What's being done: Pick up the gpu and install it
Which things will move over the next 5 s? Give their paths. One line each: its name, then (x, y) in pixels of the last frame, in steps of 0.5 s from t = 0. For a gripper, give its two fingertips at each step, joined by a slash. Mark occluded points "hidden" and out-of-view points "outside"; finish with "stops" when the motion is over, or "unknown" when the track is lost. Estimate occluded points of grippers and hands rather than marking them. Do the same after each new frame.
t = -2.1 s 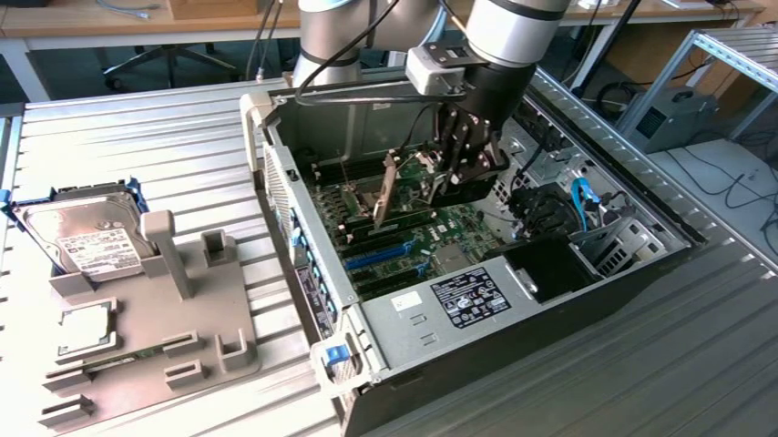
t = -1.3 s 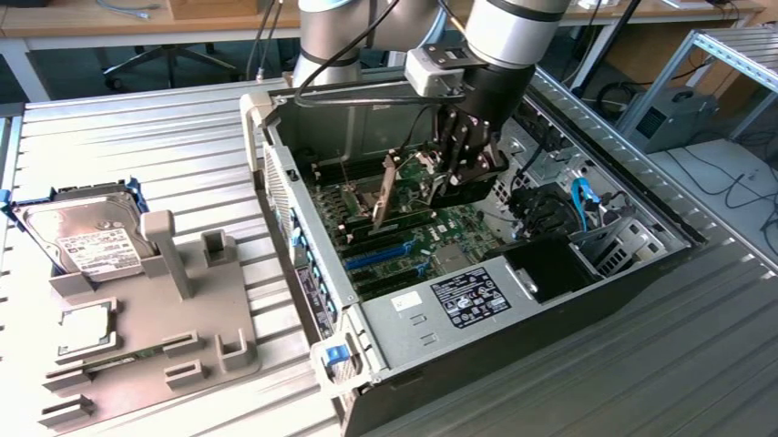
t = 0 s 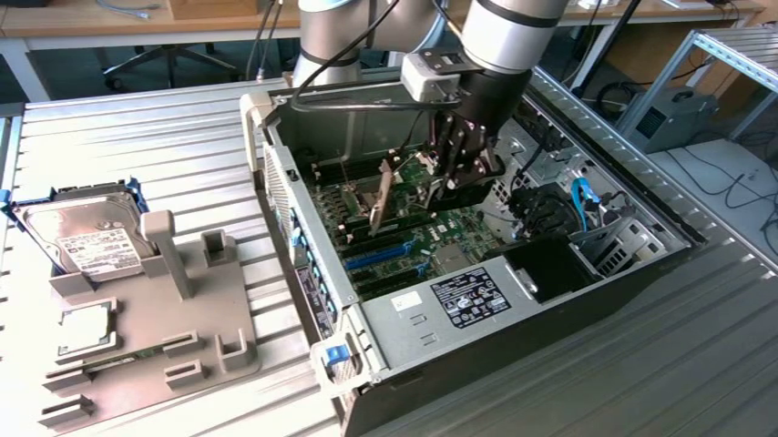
graphics card: (433, 191) (428, 197) (423, 202) (417, 206) (412, 210) (406, 214) (402, 217) (399, 219) (395, 222) (392, 225) (389, 227)
gripper: (501, 185)/(506, 194) (495, 189)/(501, 198) (488, 194)/(494, 203) (476, 201)/(482, 210) (474, 203)/(480, 212) (472, 204)/(478, 214) (470, 206)/(476, 216) (466, 210)/(472, 219) (461, 213)/(466, 222) (456, 214)/(461, 224) (451, 217)/(456, 226)

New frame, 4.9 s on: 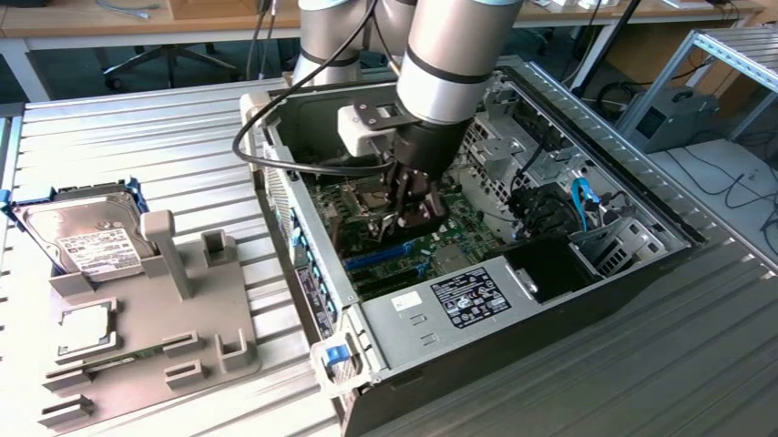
graphics card: (389, 227) (388, 229) (386, 231) (385, 232) (384, 234) (384, 235) (384, 237) stops
gripper: (452, 216)/(457, 226) (448, 219)/(453, 228) (447, 220)/(452, 230) (446, 221)/(451, 231) (445, 223)/(449, 233) (443, 225)/(448, 234) (441, 227)/(446, 237) (440, 229)/(445, 238) stops

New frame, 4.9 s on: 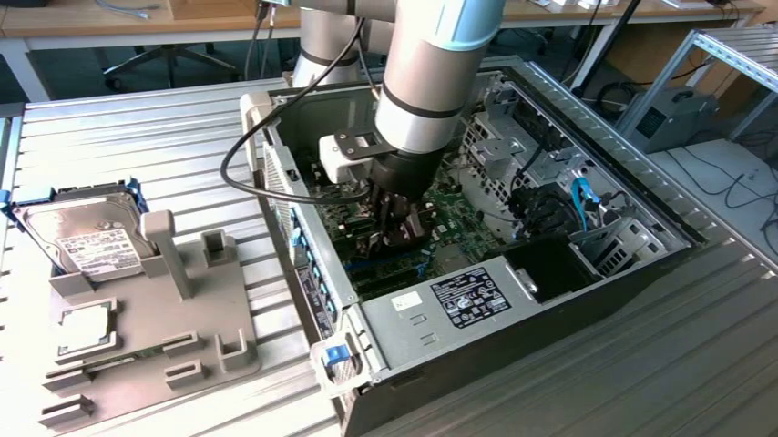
gripper: (436, 233)/(440, 242) (435, 233)/(440, 242) (435, 231)/(441, 244) (434, 229)/(442, 246) (435, 225)/(443, 242) (437, 217)/(445, 235) (438, 214)/(446, 231) (439, 209)/(447, 227) (442, 208)/(450, 224) (456, 213)/(457, 215) (465, 212)/(465, 213)

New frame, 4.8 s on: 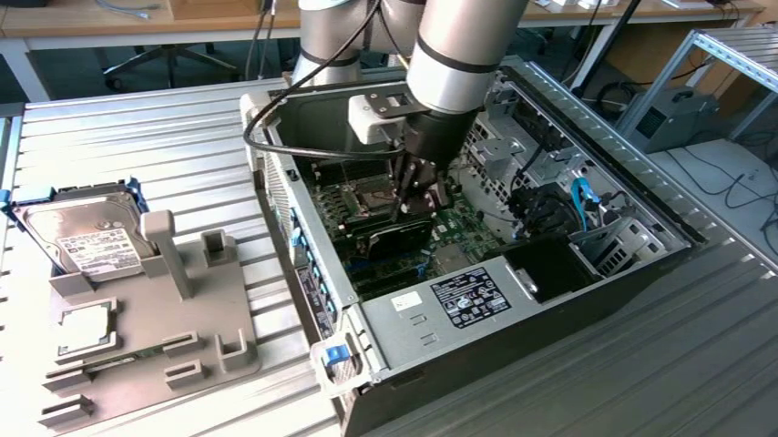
gripper: (462, 213)/(462, 213) (468, 212)/(468, 212) (473, 211)/(473, 211) (474, 211)/(474, 211) (474, 211)/(474, 211) (474, 211)/(474, 211) (469, 212)/(469, 213) (462, 215)/(462, 215) (455, 217)/(456, 217) (443, 220)/(443, 221) (435, 223)/(435, 223)

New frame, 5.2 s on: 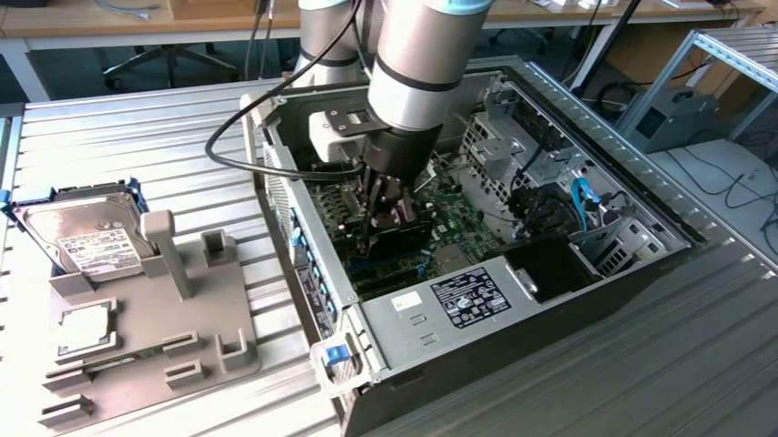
gripper: (432, 224)/(432, 224) (425, 226)/(425, 226) (422, 228)/(423, 228) (422, 229)/(422, 229) (421, 229)/(422, 229) (422, 229)/(422, 229) (422, 225)/(423, 226) (426, 223)/(426, 223) (433, 221)/(433, 221) (442, 218)/(442, 218) (452, 216)/(452, 216)

